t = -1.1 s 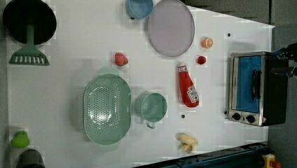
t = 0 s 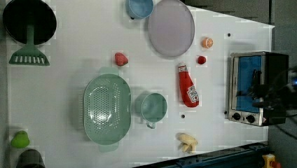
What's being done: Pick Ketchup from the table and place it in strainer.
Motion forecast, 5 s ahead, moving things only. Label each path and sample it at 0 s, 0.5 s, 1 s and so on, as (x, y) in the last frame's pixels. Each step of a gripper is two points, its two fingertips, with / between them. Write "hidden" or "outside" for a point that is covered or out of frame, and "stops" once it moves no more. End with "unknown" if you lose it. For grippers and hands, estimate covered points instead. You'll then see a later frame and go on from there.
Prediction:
red ketchup bottle: (188, 86) (188, 86) (188, 86) (188, 86) (187, 86) (191, 87) (218, 83) (226, 79) (179, 96) (127, 113) (110, 115)
black robot gripper: (237, 94)/(250, 105) (215, 96)/(229, 101) (198, 92)/(213, 94) (186, 92)/(199, 93) (182, 91)/(194, 92) (186, 92)/(196, 93) (210, 88)/(223, 89) (217, 85)/(233, 87) (170, 104)/(186, 106) (117, 121)/(132, 125) (108, 114)/(124, 120)

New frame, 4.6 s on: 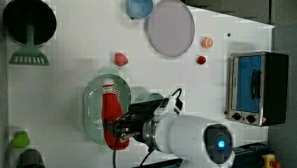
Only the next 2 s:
red ketchup bottle: (114, 117) (109, 114) (105, 112) stops
black robot gripper: (103, 124)/(118, 129) (110, 111)/(127, 117) (123, 95)/(141, 103) (199, 56)/(218, 70) (265, 55)/(272, 77)

